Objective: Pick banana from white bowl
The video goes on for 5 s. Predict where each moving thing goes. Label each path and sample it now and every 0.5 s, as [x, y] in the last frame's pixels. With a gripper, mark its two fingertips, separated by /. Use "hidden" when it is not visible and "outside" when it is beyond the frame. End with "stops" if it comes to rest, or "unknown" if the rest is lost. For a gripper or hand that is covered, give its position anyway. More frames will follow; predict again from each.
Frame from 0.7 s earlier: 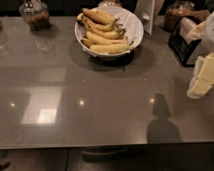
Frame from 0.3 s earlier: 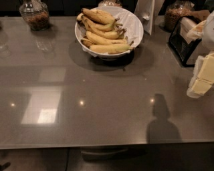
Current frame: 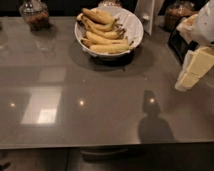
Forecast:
robot gripper: [181, 88]/[178, 28] [148, 70]/[148, 14] [130, 60]/[131, 6] [120, 55]/[121, 2] [111, 50]/[114, 0] [107, 45]/[110, 0] [106, 41]/[109, 0] [105, 37]/[108, 0] [103, 30]/[105, 0] [101, 29]/[102, 2] [98, 28]/[99, 4]

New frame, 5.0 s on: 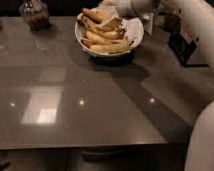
spotted yellow banana: [100, 17] [100, 17] [100, 17] [100, 17] [100, 17] [100, 17] [100, 17] [99, 17] [99, 14] [100, 11] [103, 9]
robot gripper: [98, 28]/[99, 4] [97, 25]/[98, 5] [96, 23]/[97, 7] [96, 22]/[97, 8] [96, 22]/[97, 8] [95, 23]/[97, 10] [95, 23]/[97, 12] [95, 22]/[98, 12] [95, 17]/[97, 9] [96, 15]/[97, 6] [98, 13]/[99, 4]

